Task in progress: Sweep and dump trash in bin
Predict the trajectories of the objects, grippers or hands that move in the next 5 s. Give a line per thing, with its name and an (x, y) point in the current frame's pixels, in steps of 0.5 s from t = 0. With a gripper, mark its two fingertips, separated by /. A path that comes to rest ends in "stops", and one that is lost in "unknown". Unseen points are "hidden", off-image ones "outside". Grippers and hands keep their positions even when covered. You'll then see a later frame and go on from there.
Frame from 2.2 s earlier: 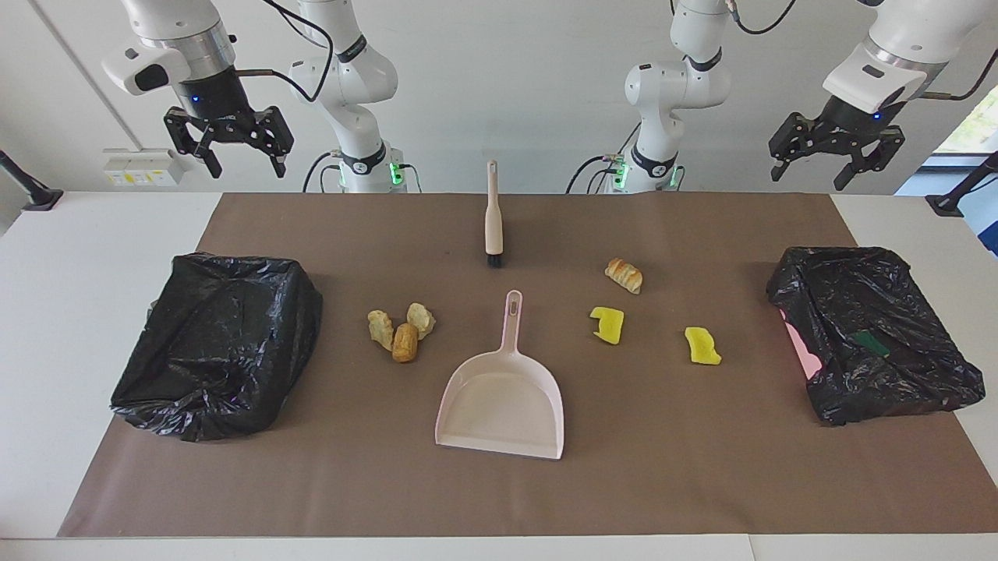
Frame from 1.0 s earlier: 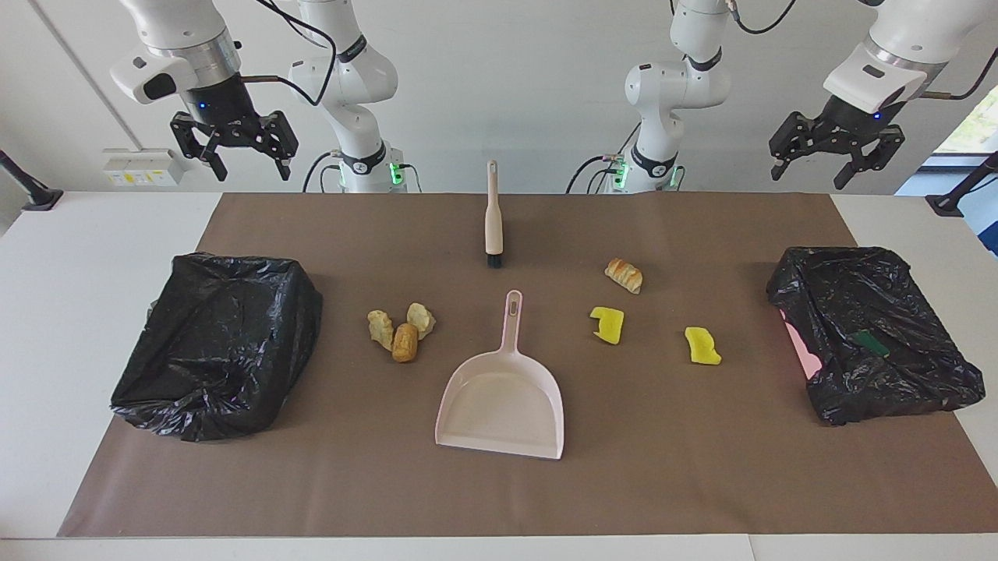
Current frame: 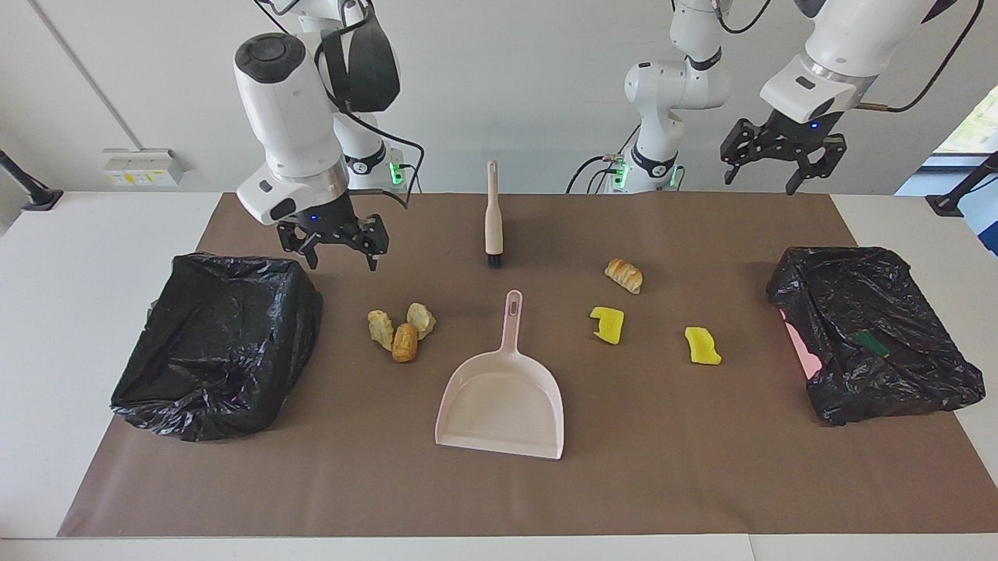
pink dustpan: (501, 394) (501, 394) (501, 394) (501, 394) (501, 394) (501, 394) (499, 394) (495, 396) (477, 390) (446, 361) (436, 324)
beige hand brush: (493, 218) (493, 218) (493, 218) (493, 218) hidden hidden hidden hidden (499, 219) (523, 231) (583, 261)
robot's left gripper: (699, 184)/(754, 194) (592, 187)/(639, 196) (543, 174)/(584, 183) (514, 165)/(552, 175) (482, 164)/(517, 172) (476, 187)/(510, 194) (477, 187)/(509, 193) (488, 191)/(498, 192) (499, 191)/(509, 193) (531, 209)/(542, 209) (605, 238)/(617, 236)
robot's right gripper: (336, 285)/(389, 287) (372, 320)/(422, 324) (395, 335)/(442, 340) (455, 330)/(501, 334) (483, 324)/(528, 326) (492, 327)/(530, 328) (493, 327)/(519, 328) (490, 331)/(505, 332) (428, 326)/(443, 320) (368, 296)/(380, 285) (357, 284)/(363, 271)

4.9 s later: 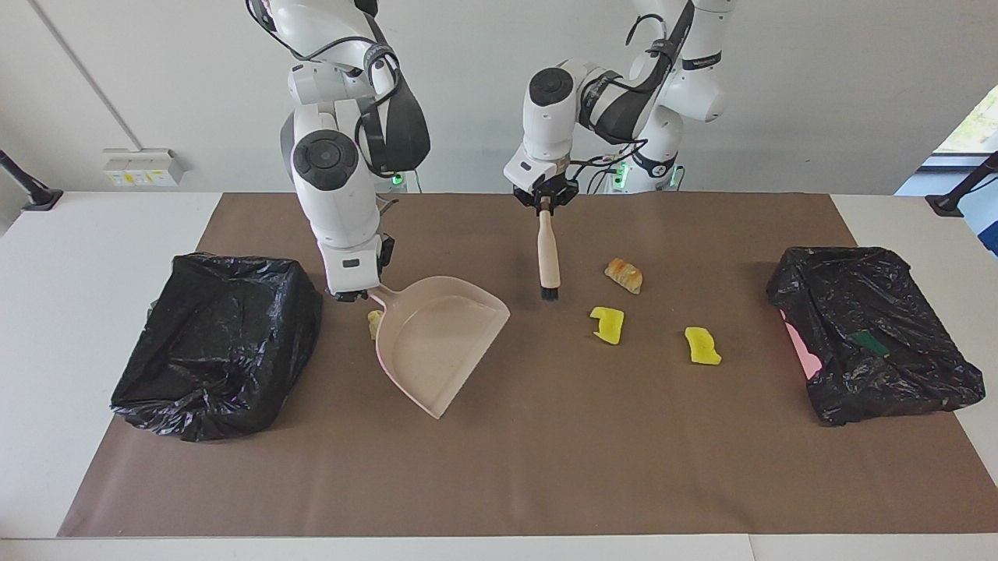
pink dustpan: (435, 338) (464, 285) (492, 278) (504, 283) (516, 290) stops
beige hand brush: (547, 249) (690, 292) (733, 309) (720, 322) (685, 331) (622, 308) (565, 284) (579, 273) (625, 261) (638, 251) (616, 252)
notched yellow sponge piece: (608, 324) (608, 324) (608, 324) (608, 324) (608, 324) (567, 304) (519, 281) (511, 278) stops
yellow sponge piece: (702, 346) (702, 346) (702, 346) (688, 342) (662, 335) (600, 309) (542, 285) stops
robot's left gripper: (594, 234)/(606, 232) (673, 258)/(685, 256) (714, 288)/(726, 285) (723, 299)/(736, 298) (662, 290)/(674, 292) (593, 260)/(603, 264) (567, 245)/(577, 250) (583, 237)/(594, 238) (600, 228)/(611, 223) (607, 216)/(616, 209) (583, 227)/(591, 222)
robot's right gripper: (353, 286)/(361, 273) (409, 268)/(413, 256) (440, 267)/(444, 256) (457, 274)/(460, 264) stops

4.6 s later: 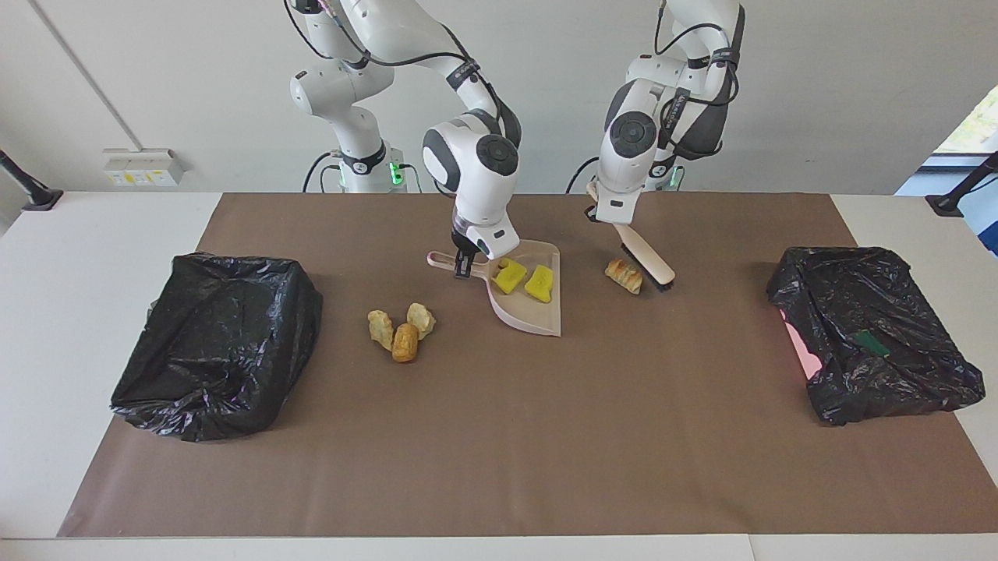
pink dustpan: (516, 285) (516, 285) (516, 285) (517, 286) (519, 288) (519, 288) (468, 276) (361, 271) (212, 281) (168, 286) (160, 287)
beige hand brush: (639, 249) (612, 253) (573, 250) (558, 250) (567, 253) (579, 255) (587, 258) (572, 244) (530, 208) (518, 201) (520, 203)
notched yellow sponge piece: (510, 276) (510, 276) (506, 275) (503, 276) (504, 277) (506, 277) (453, 263) (344, 254) (200, 262) (162, 267) (169, 271)
yellow sponge piece: (540, 284) (540, 284) (523, 284) (513, 285) (518, 288) (521, 288) (471, 276) (363, 269) (218, 280) (186, 286) (194, 290)
striped croissant piece: (624, 276) (603, 284) (561, 288) (538, 291) (545, 295) (548, 297) (498, 289) (389, 287) (247, 303) (235, 314) (264, 312)
robot's left gripper: (606, 215)/(615, 209) (579, 229)/(587, 224) (548, 218)/(558, 217) (540, 213)/(551, 214) (570, 222)/(581, 221) (581, 227)/(592, 226) (579, 226)/(590, 225) (549, 206)/(560, 205) (515, 176)/(525, 175) stops
robot's right gripper: (459, 277)/(461, 266) (459, 277)/(461, 266) (459, 277)/(461, 266) (459, 277)/(461, 266) (462, 280)/(464, 269) (454, 279)/(457, 267) (385, 253)/(391, 241) (245, 238)/(256, 226) (127, 248)/(141, 237) (73, 253)/(84, 241) (65, 263)/(69, 248)

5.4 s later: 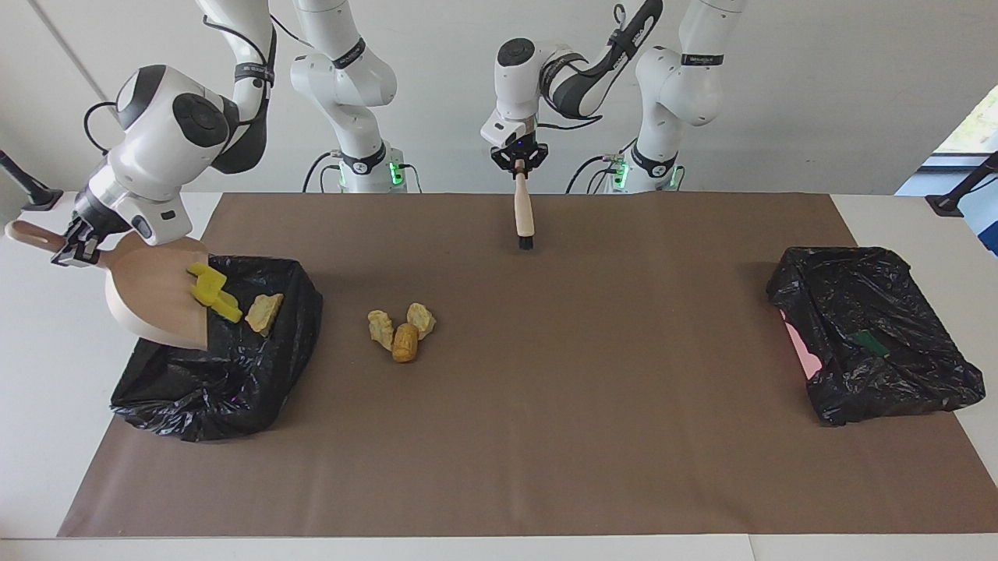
pink dustpan: (147, 288) (180, 270) (311, 290) (390, 314) (462, 369) (511, 395) (524, 393) stops
robot's left gripper: (513, 176)/(523, 176) (504, 177)/(513, 176) (504, 178)/(514, 178) (491, 183)/(526, 180) (533, 212)/(571, 210) (595, 231)/(637, 232) (658, 237)/(708, 242) (731, 208)/(791, 213) (765, 198)/(827, 204) (761, 193)/(821, 200) (757, 191)/(818, 197)
robot's right gripper: (55, 246)/(58, 230) (130, 209)/(135, 194) (253, 233)/(263, 223) (363, 260)/(377, 254) (457, 312)/(473, 312) (525, 327)/(540, 327) (521, 328)/(535, 329) (500, 295)/(542, 296) (481, 221)/(524, 221) (490, 183)/(527, 182) (490, 180)/(525, 181)

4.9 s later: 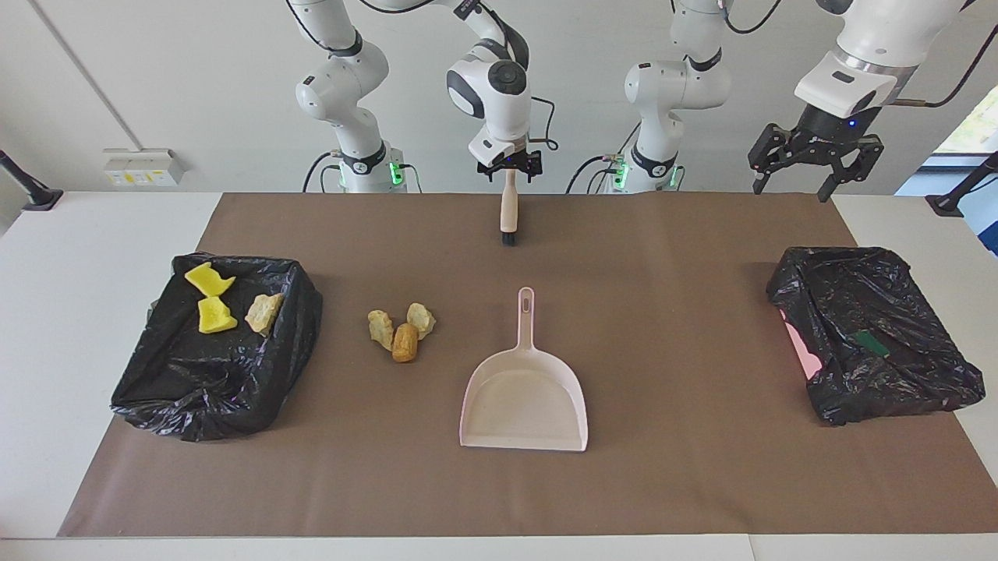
pink dustpan: (524, 391) (524, 391) (524, 391) (524, 391) (524, 391) (524, 391) (524, 391) (524, 391) (521, 393) (528, 391) (551, 380)
beige hand brush: (508, 203) (508, 203) (508, 203) (508, 203) (471, 212) (424, 234) (348, 287) (362, 304) (372, 298) (362, 294) (373, 292)
pale bread chunk: (380, 327) (380, 327) (380, 327) (380, 327) (380, 327) (380, 327) (380, 327) (387, 326) (405, 324) stops
robot's left gripper: (760, 191)/(820, 198) (746, 189)/(807, 197) (739, 191)/(800, 201) (707, 221)/(768, 233) (649, 264)/(706, 279) (555, 312)/(605, 325) (518, 323)/(562, 337) (506, 329)/(544, 340) (517, 335)/(538, 340) (542, 334)/(557, 339) (581, 322)/(594, 331)
robot's right gripper: (494, 179)/(529, 179) (494, 174)/(528, 175) (497, 172)/(526, 173) (505, 174)/(514, 174) (475, 176)/(485, 177) (401, 210)/(412, 211) (334, 251)/(345, 251) (352, 268)/(363, 268) (370, 261)/(382, 261) (346, 250)/(358, 251) (369, 248)/(380, 248)

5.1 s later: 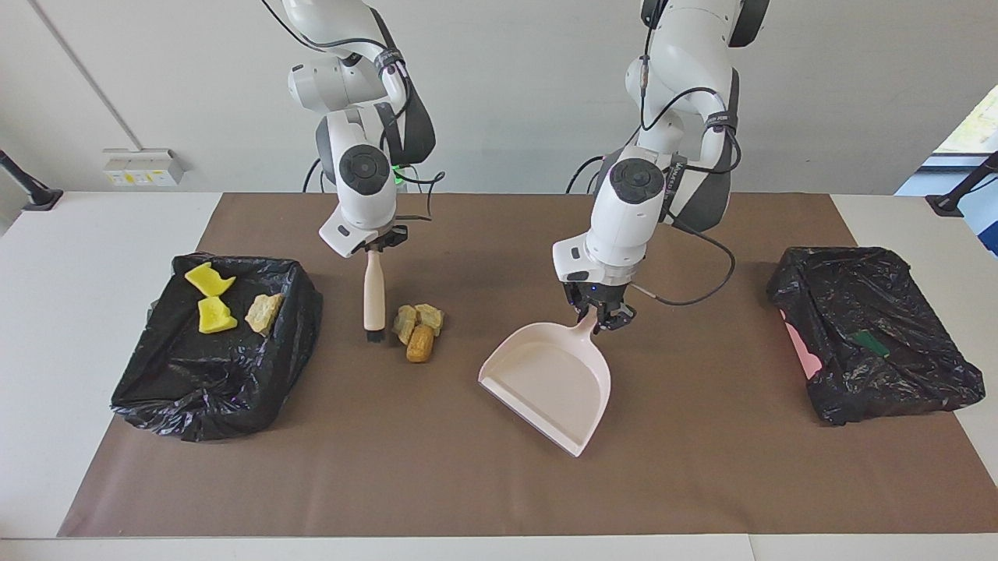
pink dustpan: (554, 379) (578, 362) (576, 351) (558, 334) (551, 321) (560, 321) (591, 328) (682, 323) (804, 300) (884, 285) (926, 277)
beige hand brush: (374, 291) (374, 291) (379, 302) (407, 310) (464, 304) (492, 289) (476, 256) (484, 235) (491, 233) stops
pale bread chunk: (405, 324) (405, 324) (405, 324) (427, 321) (485, 314) (538, 315) (576, 323) (666, 320) (788, 300) (864, 287) (897, 282)
pale bread chunk: (429, 319) (429, 319) (429, 319) (448, 316) (500, 303) (542, 291) (573, 298) (656, 292) (766, 272) (836, 261) (870, 257)
golden bread roll: (419, 343) (419, 343) (419, 343) (439, 342) (494, 342) (542, 345) (578, 354) (677, 350) (813, 327) (894, 311) (926, 304)
robot's left gripper: (583, 322)/(596, 330) (626, 321)/(635, 334) (626, 322)/(631, 336) (602, 314)/(606, 327) (596, 304)/(600, 316) (602, 301)/(605, 313) (633, 310)/(637, 323) (735, 302)/(742, 315) (858, 267)/(871, 279) (947, 242)/(965, 252) (989, 228)/outside
robot's right gripper: (369, 248)/(380, 248) (368, 248)/(380, 248) (373, 263)/(384, 263) (397, 276)/(408, 275) (456, 266)/(466, 264) (503, 258)/(513, 255) (465, 209)/(476, 209) (476, 196)/(487, 196) (487, 201)/(497, 201) (485, 204)/(508, 203) (464, 239)/(505, 239)

